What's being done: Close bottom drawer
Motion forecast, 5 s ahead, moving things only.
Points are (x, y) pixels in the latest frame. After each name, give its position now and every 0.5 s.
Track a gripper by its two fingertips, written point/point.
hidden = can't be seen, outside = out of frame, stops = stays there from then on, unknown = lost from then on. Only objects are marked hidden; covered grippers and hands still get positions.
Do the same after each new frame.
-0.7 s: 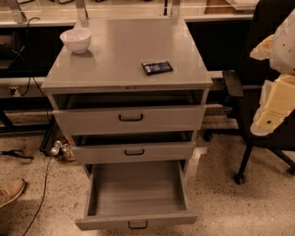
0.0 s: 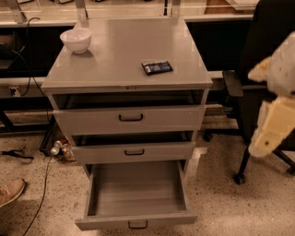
robot gripper with yellow fingers: (256, 153)/(250, 76) (228, 192)/(232, 118) (212, 209)/(220, 139) (203, 216)/(210, 150) (193, 222)/(201, 160) (176, 224)/(184, 170) (159, 226)/(167, 180) (158, 229)/(166, 183) (158, 226)/(165, 190) (160, 224)/(165, 201) (161, 226)/(169, 210)

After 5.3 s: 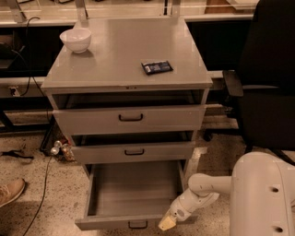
grey drawer with black handle: (137, 195) (137, 195) (137, 195) (137, 194) (137, 193) (137, 189) (137, 187) (137, 184) (136, 177) (136, 168) (136, 164)
robot gripper with yellow fingers: (161, 228)/(169, 212) (165, 229)/(171, 215) (168, 230)/(175, 219) (171, 228)/(176, 219) (171, 225)/(176, 217) (168, 220)/(174, 214) (168, 217)/(173, 211) (166, 211)/(172, 206) (163, 201)/(169, 197) (160, 190)/(166, 186) (156, 182)/(162, 178)

